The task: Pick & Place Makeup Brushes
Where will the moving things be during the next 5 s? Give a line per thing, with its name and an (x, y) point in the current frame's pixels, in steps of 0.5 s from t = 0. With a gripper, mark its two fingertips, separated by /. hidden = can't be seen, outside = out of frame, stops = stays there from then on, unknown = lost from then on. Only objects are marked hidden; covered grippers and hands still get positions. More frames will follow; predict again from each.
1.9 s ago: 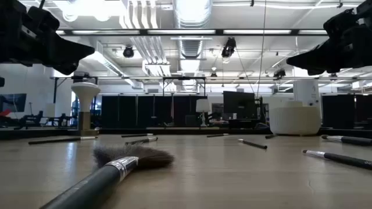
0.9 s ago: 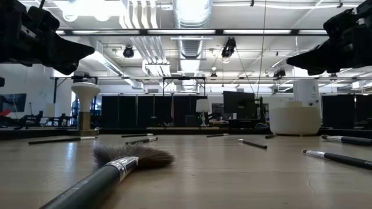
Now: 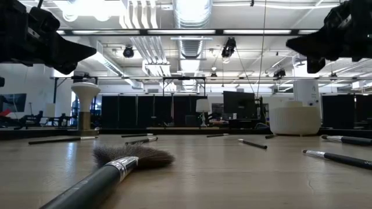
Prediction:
black makeup brush with thick handle: (350, 140) (350, 140) (350, 140) (350, 140) (350, 140) (349, 140) (344, 137) (309, 104) (276, 68) (288, 83) (294, 98)
robot's left gripper: (93, 57)/(93, 57) (93, 56)/(93, 56) (94, 56)/(94, 56) (97, 48)/(97, 48) stops
robot's right gripper: (287, 42)/(286, 43) (278, 73)/(278, 73) (287, 96)/(287, 96) (321, 127)/(323, 127) (328, 128)/(342, 130) (324, 139)/(337, 139) (321, 139)/(323, 139) (281, 95)/(281, 95) (268, 51)/(269, 51) (284, 66)/(284, 66) (291, 81)/(291, 81)

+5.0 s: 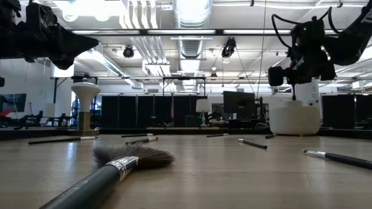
black makeup brush with thick handle: (294, 98) (294, 101) (293, 103) (290, 105) stops
robot's left gripper: (97, 48)/(97, 48) (97, 49)/(97, 49) (97, 50)/(97, 50) (97, 50)/(97, 50) (102, 65)/(102, 65) (108, 66)/(108, 66) (99, 94)/(100, 94) (92, 116)/(97, 116) (92, 130)/(97, 130) (90, 141)/(94, 141) (92, 134)/(92, 134)
robot's right gripper: (291, 81)/(291, 81) (289, 85)/(289, 85) (289, 87)/(293, 87) (285, 88)/(286, 88) (284, 82)/(284, 82) (276, 79)/(276, 79) (268, 84)/(268, 84) stops

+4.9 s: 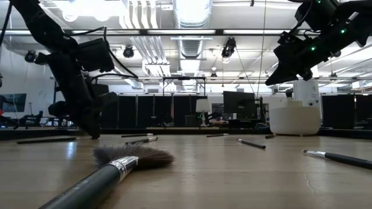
slim black makeup brush: (55, 140) (86, 114) (138, 80) (162, 67) (180, 57) (179, 57) (184, 58) (236, 64) (274, 74) (283, 87) (286, 98)
robot's left gripper: (92, 137)/(93, 137) (114, 103)/(114, 103) (151, 59)/(151, 59) (181, 37)/(181, 37) (187, 26)/(187, 26) (186, 25)/(186, 25) (185, 28)/(185, 26) (161, 43)/(161, 41) (151, 55)/(151, 52) stops
robot's right gripper: (266, 84)/(266, 84) (266, 84)/(266, 84) (250, 71)/(250, 71) (218, 58)/(219, 59) (190, 39)/(190, 47) (181, 34)/(181, 38) (183, 36)/(183, 37) (233, 49)/(233, 50) (269, 62)/(270, 61) (274, 72)/(274, 72) (277, 83)/(278, 83)

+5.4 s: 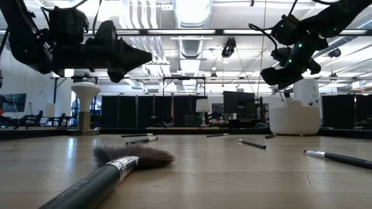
black makeup brush with silver ferrule: (142, 141) (142, 141) (142, 141) (142, 141) (142, 141) (133, 141) (125, 133) (160, 103) (178, 88) (175, 90) (160, 121)
robot's left gripper: (151, 58)/(151, 56) (152, 67)/(152, 65) (156, 90)/(156, 90) (148, 116)/(149, 115) (148, 133)/(156, 132) (142, 144)/(145, 144) (142, 133)/(142, 133) (166, 78)/(166, 78) (176, 62)/(176, 62) stops
robot's right gripper: (279, 88)/(281, 88) (282, 79)/(286, 79) (277, 80)/(277, 80) (273, 84)/(273, 84) (274, 86)/(274, 86) (274, 86)/(274, 86) (273, 87)/(273, 87) (248, 74)/(248, 74) (212, 79)/(213, 81) (179, 69)/(182, 76) (172, 71)/(172, 72)

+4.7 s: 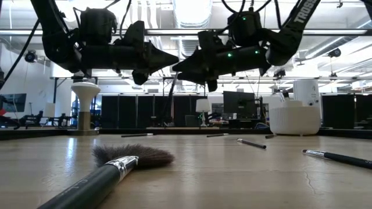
black makeup brush with silver ferrule: (170, 95) (153, 138) (123, 140) (98, 141) (84, 141) (72, 141) (158, 93) (181, 70) (185, 66) (202, 66) (246, 67)
robot's left gripper: (177, 60)/(177, 60) (175, 68)/(175, 68) (148, 123)/(148, 123) (103, 134)/(99, 134) (95, 143)/(89, 143) (104, 139)/(104, 139) (171, 69)/(171, 69) (184, 45)/(184, 45) (188, 38)/(188, 38) (185, 37)/(185, 36) (167, 41)/(167, 39)
robot's right gripper: (173, 69)/(176, 75) (178, 81)/(178, 81) (211, 86)/(211, 86) (224, 87)/(224, 87) (225, 86)/(225, 86) (226, 86)/(226, 86) (223, 83)/(223, 83) (195, 66)/(196, 70) (182, 52)/(185, 59) (184, 55)/(184, 55) (246, 55)/(246, 55)

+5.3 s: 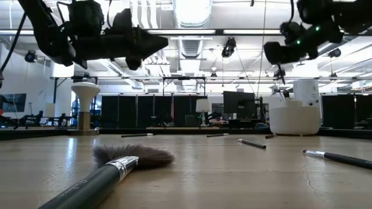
black makeup brush with silver ferrule: (279, 66) (285, 83) (289, 104) (289, 107) stops
robot's left gripper: (166, 43)/(167, 41) (166, 47)/(166, 45) (166, 48)/(166, 46) (166, 47)/(166, 45) (166, 49)/(166, 47) (170, 60)/(170, 60) (149, 88)/(149, 88) (42, 106)/(44, 105) outside outside outside
robot's right gripper: (272, 64)/(272, 64) (277, 77)/(278, 77) (277, 92)/(279, 92) (278, 89)/(281, 89) (279, 82)/(279, 82) (269, 73)/(269, 73) (263, 64)/(263, 64) (268, 67)/(268, 67) (272, 69)/(272, 69) stops

